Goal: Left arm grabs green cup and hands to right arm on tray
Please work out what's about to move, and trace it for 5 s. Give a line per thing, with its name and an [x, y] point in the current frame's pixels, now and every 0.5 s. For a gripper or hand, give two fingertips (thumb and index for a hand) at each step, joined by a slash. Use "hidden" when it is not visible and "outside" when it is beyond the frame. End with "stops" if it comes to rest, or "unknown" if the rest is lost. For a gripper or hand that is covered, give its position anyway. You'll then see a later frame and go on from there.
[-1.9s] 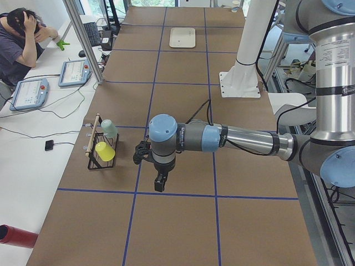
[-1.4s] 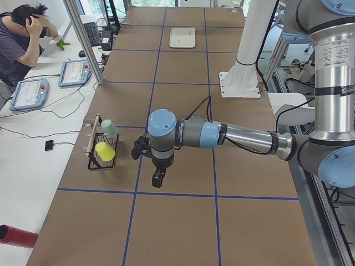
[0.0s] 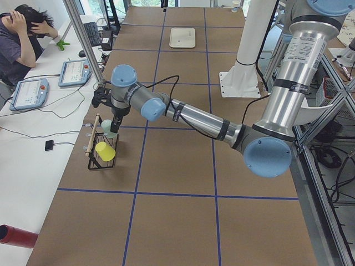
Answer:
pale green cup: [109, 129] [109, 129] [109, 129] [109, 129] [110, 129] [110, 130] [110, 130] [110, 130] [110, 127] [107, 118] [105, 110]
hand on the left: [9, 21]/[11, 12] [11, 21]/[12, 13] [12, 22]/[14, 13] [13, 23]/[15, 14] [11, 22]/[12, 12] [11, 21]/[13, 10] [25, 26]/[29, 16] [38, 29]/[44, 20] [44, 26]/[51, 20] [41, 23]/[46, 17] [41, 25]/[46, 19]
hand on the right: [38, 24]/[31, 23] [37, 21]/[31, 18] [37, 18]/[31, 13] [37, 15]/[31, 7] [38, 14]/[32, 6] [40, 14]/[34, 5] [42, 16]/[37, 7] [43, 19]/[39, 10] [40, 27]/[32, 25] [44, 31]/[39, 26] [41, 27]/[36, 22]
robot's left gripper: [116, 134]/[122, 118] [108, 117]/[114, 104] [103, 124]/[108, 112] [101, 127]/[107, 115] [104, 127]/[110, 115] [105, 129]/[111, 118] [105, 131]/[111, 119] [105, 130]/[111, 121] [106, 128]/[110, 120] [102, 120]/[107, 111] [98, 110]/[101, 98]
robot's right gripper: [163, 9]/[161, 5] [160, 15]/[158, 11] stops

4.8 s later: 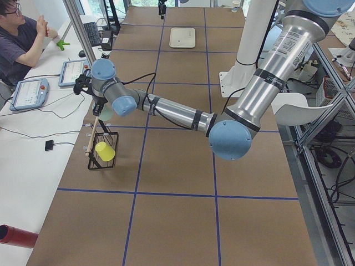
pale green cup: [105, 112] [106, 106] hidden hidden hidden hidden [176, 41] [179, 33] [182, 23] stops
hand on the left: [40, 21]/[43, 16] [44, 31]/[51, 25] [43, 32]/[51, 27] [43, 33]/[52, 28] [43, 34]/[52, 29] [44, 34]/[53, 30] [45, 34]/[54, 30] [43, 32]/[49, 27] [40, 30]/[44, 23] outside outside
hand on the right: [46, 33]/[43, 27] [32, 19]/[25, 14] [34, 20]/[28, 15] [37, 21]/[32, 16] [40, 23]/[36, 18] [43, 26]/[38, 21] [46, 29]/[41, 25] [39, 23]/[33, 18] [31, 16]/[25, 9] [34, 19]/[29, 13] [36, 20]/[31, 14]
robot's left gripper: [98, 114]/[103, 103] [102, 110]/[105, 98] [106, 106]/[108, 94] [116, 96]/[117, 83] [134, 81]/[134, 69] [160, 65]/[160, 54] [174, 50]/[171, 38] [179, 37]/[175, 26] stops
robot's right gripper: [161, 17]/[158, 13] [160, 19]/[158, 15] [157, 24]/[157, 22] [157, 28]/[160, 31] [161, 27]/[165, 34] [167, 23]/[170, 32] [177, 13]/[179, 27] [184, 9]/[185, 25] [184, 8]/[186, 24] [183, 10]/[185, 25] [182, 11]/[184, 26]

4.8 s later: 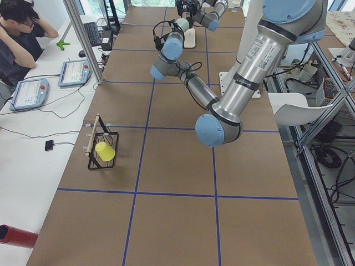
hand on the left: outside outside outside [19, 24]/[23, 16] [13, 24]/[16, 16] [6, 25]/[8, 17] [1, 26]/[1, 19] [3, 28]/[7, 23] [7, 28]/[14, 24] [14, 27]/[22, 23] [21, 27]/[29, 24]
hand on the right: [35, 21]/[31, 15] [37, 19]/[32, 12] [38, 17]/[33, 9] [39, 15]/[34, 7] [38, 14]/[33, 7] [34, 12]/[28, 4] [31, 10]/[24, 3] [30, 13]/[24, 6] [30, 17]/[25, 11] [34, 21]/[28, 16] [38, 23]/[31, 18]
robot's right gripper: [182, 11]/[184, 26] [182, 10]/[184, 25] [181, 9]/[184, 24] [179, 11]/[181, 24] [178, 10]/[181, 24] [178, 11]/[181, 24] [177, 13]/[180, 24] [177, 15]/[179, 25] [177, 18]/[179, 25] stops

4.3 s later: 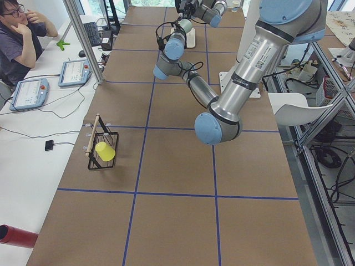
pale green cup: [185, 27] [184, 25] [183, 24] [182, 23] [174, 24] [168, 25] [168, 24] [171, 21] [176, 18] [177, 21] [177, 24]
hand on the left: [12, 27]/[19, 23] [18, 27]/[26, 24] [24, 27]/[33, 24] [30, 27]/[40, 25] [28, 27]/[38, 26] stops
hand on the right: [32, 21]/[26, 16] [36, 22]/[30, 17] [40, 23]/[34, 19] [44, 25]/[37, 21] [39, 25]/[33, 22] [35, 26]/[28, 23] stops
robot's left gripper: [183, 36]/[179, 26] [183, 36]/[179, 25] [184, 36]/[180, 24] [185, 41]/[182, 25] [185, 42]/[182, 26] [179, 48]/[177, 31] [166, 61]/[166, 45] [150, 84]/[152, 68] [137, 119]/[144, 105] [140, 156]/[149, 142] [144, 178]/[152, 161]
robot's right gripper: [178, 19]/[180, 25] [179, 20]/[180, 24] [179, 21]/[180, 23] [178, 21]/[178, 21] [171, 19]/[171, 20] [162, 21]/[163, 22] [160, 22]/[160, 22] [168, 21]/[168, 21] [175, 19]/[174, 18] [177, 21]/[177, 20] [176, 26]/[176, 26]

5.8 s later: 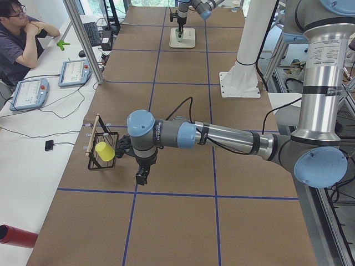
robot's left gripper: [145, 182]/[153, 164] [146, 183]/[154, 164] [148, 185]/[156, 166] [153, 192]/[160, 172] [153, 195]/[160, 175] [157, 203]/[162, 182] stops
robot's right gripper: [178, 35]/[178, 35] [178, 34]/[178, 31] [177, 22]/[175, 15] [177, 8]/[174, 2] outside stops

